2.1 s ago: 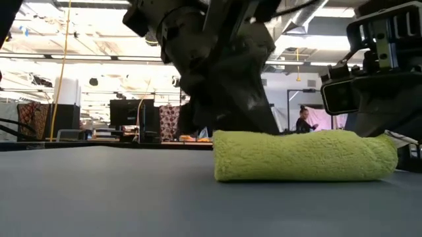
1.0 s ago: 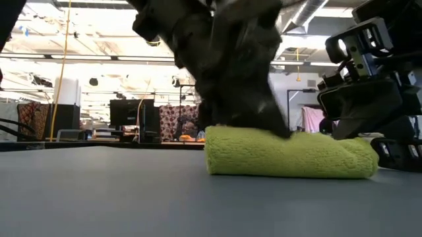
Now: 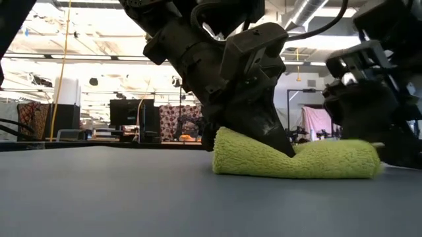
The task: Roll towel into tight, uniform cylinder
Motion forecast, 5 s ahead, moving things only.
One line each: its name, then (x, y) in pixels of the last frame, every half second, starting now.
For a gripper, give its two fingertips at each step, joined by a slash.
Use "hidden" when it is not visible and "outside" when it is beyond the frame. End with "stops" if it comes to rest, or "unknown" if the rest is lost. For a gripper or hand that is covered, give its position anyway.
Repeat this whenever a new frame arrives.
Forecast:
green rolled towel: (295, 157) (296, 156) (292, 154) (287, 153) (282, 155) stops
robot's left gripper: (280, 162)/(287, 155) (278, 162)/(288, 154) (276, 159)/(287, 148) (273, 158)/(285, 146) (272, 158)/(283, 146) (270, 144)/(279, 132) (241, 134)/(248, 124) (277, 78)/(281, 69) (263, 107)/(264, 108) (261, 113)/(261, 116) (271, 103)/(270, 109)
robot's right gripper: (342, 163)/(356, 179) (367, 108)/(370, 127) (404, 66)/(370, 77) (351, 137)/(327, 128) (354, 159)/(330, 148) (364, 164)/(340, 157) (369, 166)/(346, 160) (360, 164)/(340, 159) (354, 164)/(336, 160) stops

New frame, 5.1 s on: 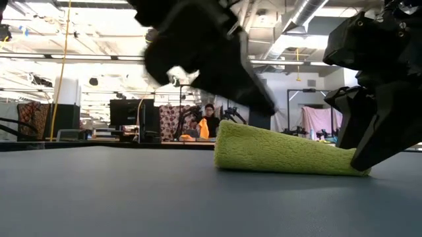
green rolled towel: (282, 151) (282, 151) (289, 157) (289, 159) (290, 161) (291, 162) (292, 161) (293, 161) (293, 161) (298, 162) (304, 160)
robot's left gripper: (275, 98)/(275, 104) (275, 100)/(277, 105) (248, 130)/(249, 139) (236, 155)/(241, 162) (227, 189)/(227, 189) (248, 143)/(248, 143) (289, 47)/(291, 32) (274, 122)/(282, 117) (241, 162)/(249, 166) (229, 195)/(230, 195) (239, 173)/(239, 173)
robot's right gripper: (353, 164)/(335, 159) (353, 164)/(335, 159) (352, 164)/(335, 159) (351, 164)/(334, 159) (357, 168)/(340, 163) (359, 169)/(350, 167) (357, 173)/(351, 173) (351, 173)/(346, 174) (351, 172)/(345, 173) (354, 172)/(348, 174) (374, 154)/(372, 160)

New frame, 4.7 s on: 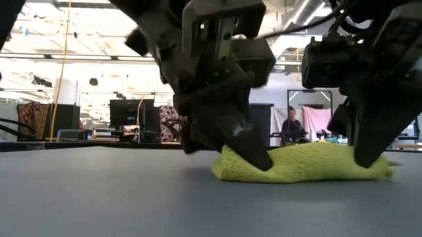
green rolled towel: (301, 163) (305, 159) (293, 159) (291, 156) (290, 154) (290, 154) (288, 154) (283, 155) (278, 154) (275, 151) (273, 151)
robot's left gripper: (238, 195)/(239, 195) (237, 165)/(237, 165) (225, 166)/(226, 166) (229, 165)/(229, 165) (239, 157)/(240, 156) (241, 156)/(241, 156) (244, 153)/(244, 153) (236, 152)/(242, 143) (214, 136)/(220, 123) (255, 65)/(258, 55) (282, 73)/(283, 69)
robot's right gripper: (365, 169)/(360, 172) (378, 155)/(378, 162) (362, 169)/(365, 174) (356, 161)/(364, 174) (365, 100)/(361, 115) (381, 128)/(349, 119) (364, 162)/(337, 148) (360, 168)/(357, 168) (358, 164)/(356, 164) (344, 163)/(342, 163) (336, 161)/(333, 162)

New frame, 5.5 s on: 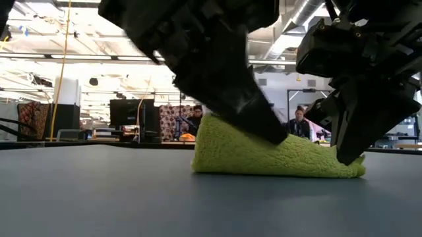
green rolled towel: (272, 151) (273, 155) (274, 159) (281, 156) (287, 153) (288, 156) (285, 155) (279, 154) (276, 152) stops
robot's left gripper: (285, 126)/(286, 124) (279, 124)/(280, 124) (251, 152)/(252, 152) (244, 164)/(247, 161) (253, 158)/(259, 148) (256, 156)/(263, 144) (265, 141)/(272, 124) (263, 132)/(270, 112) (270, 74)/(271, 49) (284, 93)/(287, 78) (288, 91)/(297, 69)
robot's right gripper: (333, 160)/(331, 161) (335, 160)/(332, 161) (339, 159)/(335, 161) (351, 156)/(347, 159) (350, 127)/(346, 131) (358, 127)/(341, 136) (360, 95)/(327, 99) (344, 155)/(316, 145) (340, 164)/(315, 155) stops

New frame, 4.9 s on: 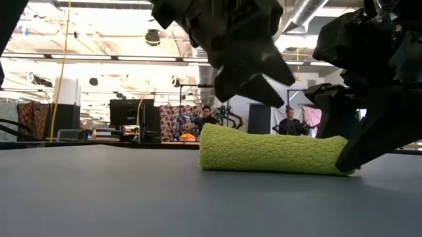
green rolled towel: (276, 152) (275, 152) (274, 153) (274, 153) (272, 153) (232, 131) (116, 105) (31, 125) (33, 143) (29, 144) (29, 144)
robot's left gripper: (284, 93)/(292, 75) (298, 113)/(314, 90) (285, 144)/(300, 134) (276, 160)/(289, 148) (264, 166)/(269, 161) (250, 151)/(251, 150) (154, 92)/(155, 92) (43, 134)/(44, 134) (57, 146)/(69, 145) (44, 131)/(69, 131) (111, 108)/(125, 99)
robot's right gripper: (341, 164)/(315, 155) (340, 163)/(315, 155) (338, 163)/(314, 156) (337, 163)/(314, 156) (335, 161)/(313, 154) (359, 100)/(339, 105) (372, 37)/(356, 51) (346, 36)/(336, 49) (336, 29)/(327, 45) (337, 29)/(327, 45) (341, 32)/(330, 47)

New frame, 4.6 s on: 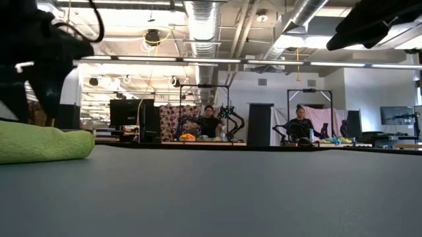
robot's left gripper: (47, 124)/(71, 122) (122, 116)/(131, 111) (106, 136)/(106, 136) (111, 127)/(111, 127) (77, 117)/(77, 117) (69, 123)/(69, 123) (69, 143)/(69, 143) (74, 134)/(74, 134) (70, 134)/(70, 134) (156, 63)/(156, 63) (190, 0)/(190, 0)
robot's right gripper: (338, 30)/(328, 46) (341, 32)/(331, 48) (341, 32)/(331, 48) (341, 32)/(331, 49) (340, 32)/(331, 48) (324, 32)/(319, 49) (327, 34)/(322, 51) (330, 39)/(325, 55) (329, 28)/(323, 46) outside (337, 4)/(336, 6)

